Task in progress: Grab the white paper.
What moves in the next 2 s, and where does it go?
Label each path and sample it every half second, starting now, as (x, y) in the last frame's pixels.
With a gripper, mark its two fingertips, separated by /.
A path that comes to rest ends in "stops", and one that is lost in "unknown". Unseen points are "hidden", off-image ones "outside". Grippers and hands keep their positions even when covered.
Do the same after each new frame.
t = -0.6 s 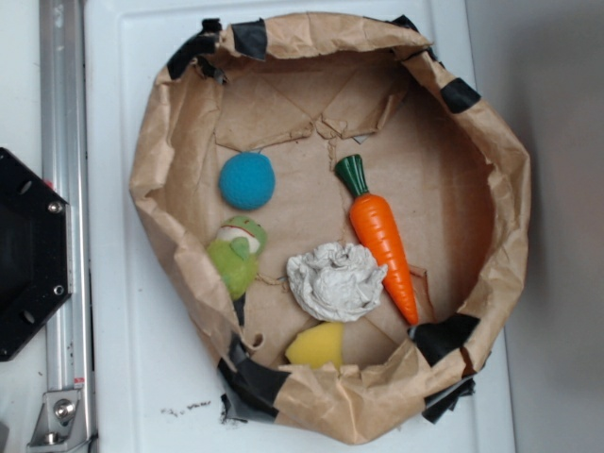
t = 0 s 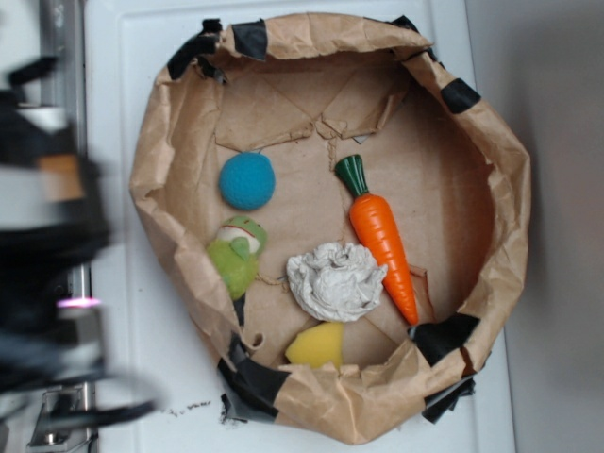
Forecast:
black robot gripper: outside (323, 330)/(325, 187) (340, 337)/(337, 215) (339, 311)/(337, 219) (326, 264)/(330, 208)

